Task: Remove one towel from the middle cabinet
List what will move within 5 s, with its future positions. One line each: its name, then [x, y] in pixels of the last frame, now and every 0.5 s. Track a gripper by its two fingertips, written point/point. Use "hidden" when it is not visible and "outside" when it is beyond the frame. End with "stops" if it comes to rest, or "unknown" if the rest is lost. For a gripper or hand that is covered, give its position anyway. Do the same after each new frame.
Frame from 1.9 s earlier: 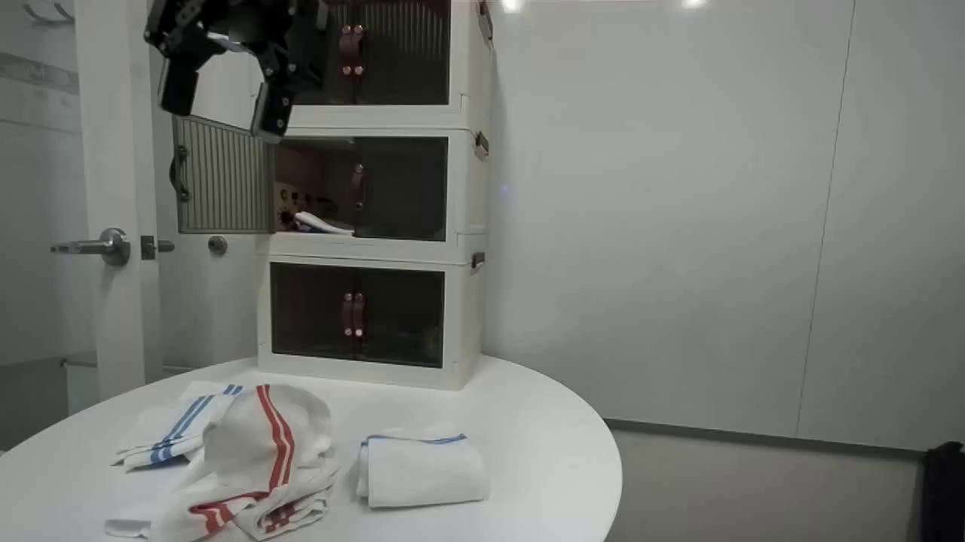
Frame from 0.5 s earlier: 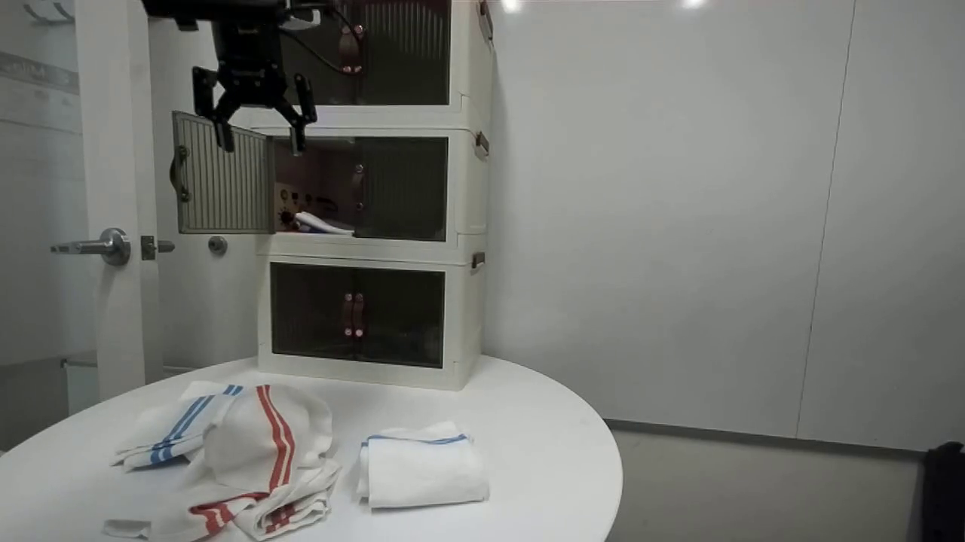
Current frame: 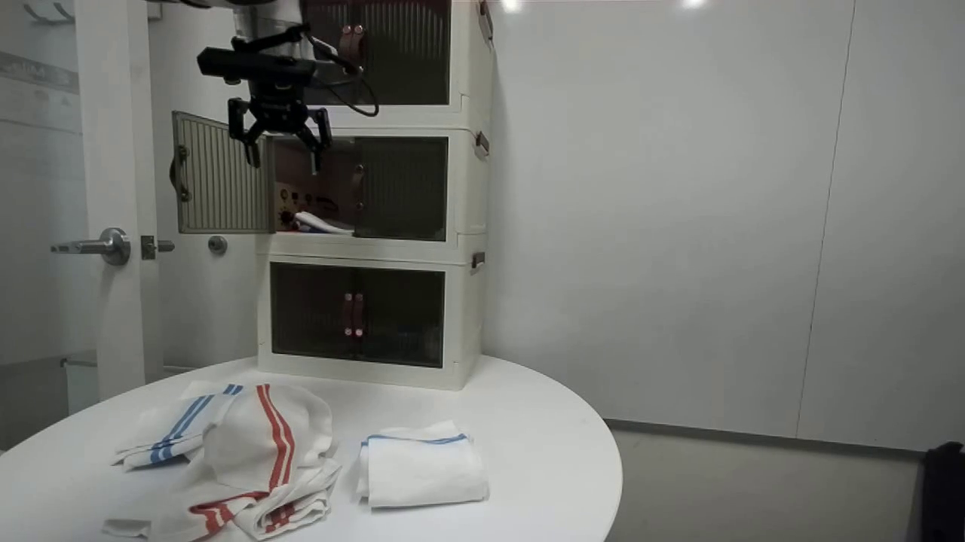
gripper: [314, 174]/[260, 170] [311, 201]/[260, 199] [324, 209]/[278, 214] [327, 203]/[283, 210] [330, 200]/[288, 209] [331, 203]/[290, 212] [330, 204]/[293, 213] [318, 205]/[276, 211] [320, 210]/[278, 214] [334, 206]/[293, 213] [337, 205]/[296, 213]

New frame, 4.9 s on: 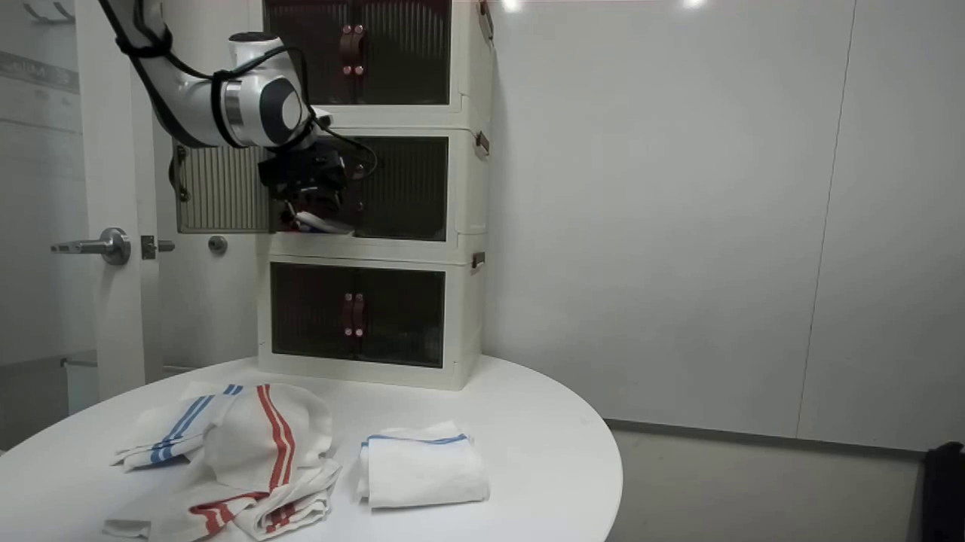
plain white folded towel: [327, 224] [327, 224] [327, 224] [327, 224] [327, 224] [327, 224] [328, 224] [329, 224] [330, 224] [333, 224] [357, 223]
gripper: [337, 205]/[297, 213] [337, 205]/[297, 214] [342, 207]/[302, 217] [342, 218]/[301, 228] [342, 229]/[302, 240] [332, 223]/[293, 234] [338, 206]/[301, 216] [320, 218]/[302, 222] [312, 220]/[308, 221] [323, 222]/[319, 223] [348, 210]/[344, 211]

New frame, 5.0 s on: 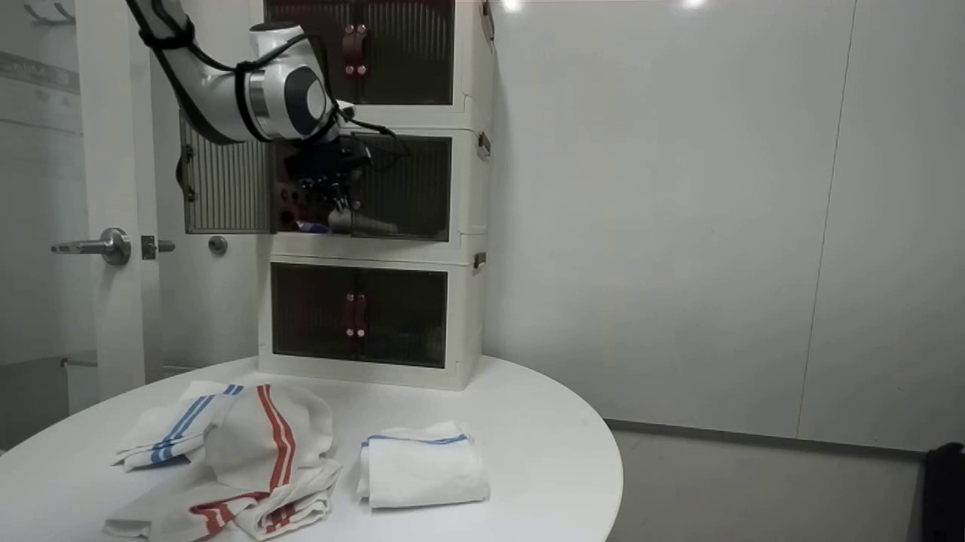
plain white folded towel: [357, 223] [349, 215] [325, 209] [258, 209] [232, 251] [205, 295] [155, 356] [139, 398] [167, 405] [208, 398] [211, 404]
gripper: [348, 210]/[344, 211] [337, 194]/[333, 195] [317, 179]/[312, 180] [274, 153]/[269, 154] [254, 172]/[248, 172] [218, 232]/[211, 232] [166, 290]/[158, 289] [155, 332]/[148, 331] [206, 356]/[199, 355] [251, 333]/[231, 332] [281, 306]/[231, 304]

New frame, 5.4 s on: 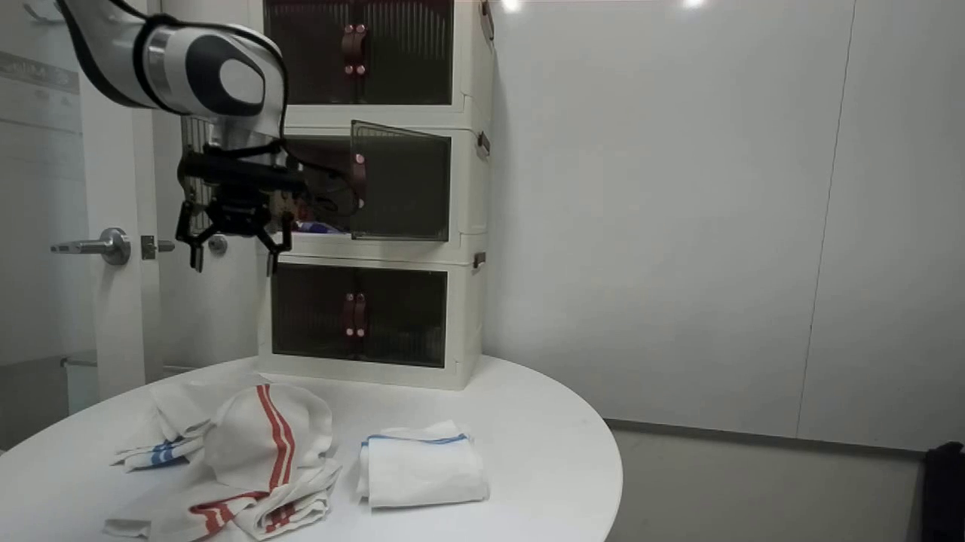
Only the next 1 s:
gripper: [267, 276]/[203, 273] [251, 221]/[175, 215] [251, 171]/[175, 166]

